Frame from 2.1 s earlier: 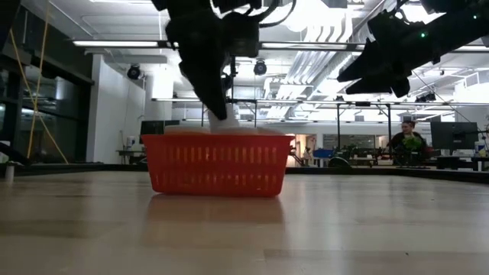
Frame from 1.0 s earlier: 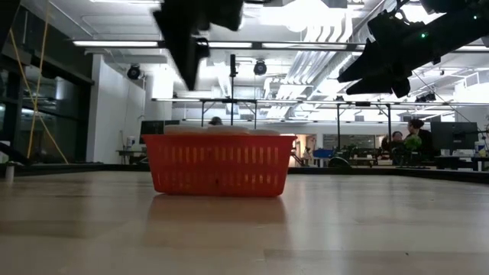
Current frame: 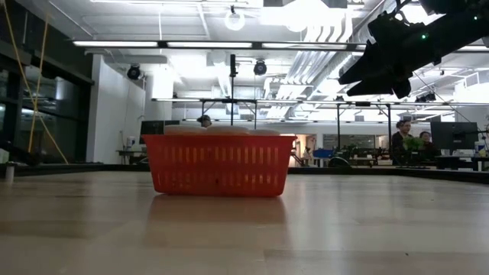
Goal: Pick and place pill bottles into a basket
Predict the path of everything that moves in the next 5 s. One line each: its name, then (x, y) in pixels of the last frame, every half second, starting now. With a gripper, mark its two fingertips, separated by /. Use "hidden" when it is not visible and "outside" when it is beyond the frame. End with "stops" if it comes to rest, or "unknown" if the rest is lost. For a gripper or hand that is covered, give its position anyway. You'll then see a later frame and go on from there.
amber pill bottle with white cap: hidden hidden hidden hidden hidden hidden hidden hidden hidden (28, 79) (117, 35)
robot's left gripper: outside outside outside outside outside outside outside outside outside (51, 105)/(9, 82) (135, 57)/(121, 25)
robot's right gripper: (338, 83)/(346, 94) (338, 83)/(346, 94) (338, 84)/(346, 95) (338, 84)/(346, 95) (338, 84)/(346, 95) (338, 84)/(346, 95) (338, 84)/(346, 95) (338, 84)/(346, 95) (338, 83)/(346, 95) (330, 57)/(331, 77) (297, 32)/(295, 59)

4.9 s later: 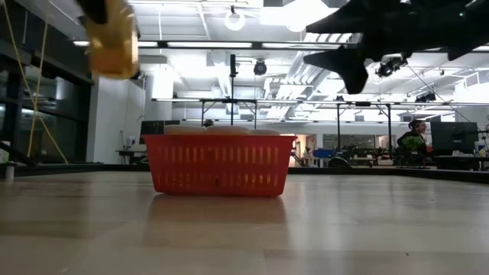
amber pill bottle with white cap: (112, 37) (137, 27) (183, 30) (219, 46) (256, 63) (260, 77) (261, 98) (258, 108) (266, 148) (262, 159) (262, 159)
robot's left gripper: (124, 64)/(105, 30) (146, 54)/(133, 21) (188, 53)/(185, 21) (235, 54)/(238, 21) (262, 77)/(268, 50) (260, 93)/(264, 74) (262, 114)/(266, 99) (253, 124)/(254, 115) (256, 126)/(256, 113) (277, 91)/(285, 66) outside
robot's right gripper: (306, 30)/(303, 58) (248, 15)/(250, 35) (292, 81)/(300, 88) (338, 94)/(347, 100) (339, 103)/(348, 109) (338, 104)/(348, 109) (338, 104)/(348, 109) (339, 104)/(349, 109) (339, 104)/(349, 109) (328, 89)/(337, 96) (329, 37)/(332, 54)

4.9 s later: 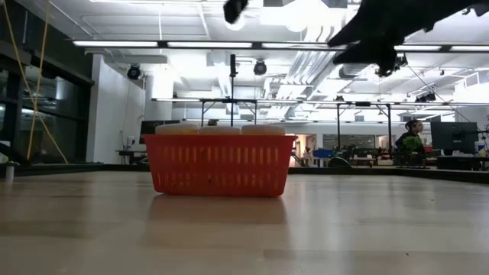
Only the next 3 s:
robot's left gripper: outside outside outside (132, 16)/(131, 15) (123, 34)/(121, 32) (125, 64)/(124, 63) (124, 62)/(123, 61)
robot's right gripper: (325, 49)/(331, 64) outside/(336, 4) outside (345, 0)/(345, 1) (378, 33)/(378, 34) (384, 51)/(384, 51) (387, 57)/(387, 57)

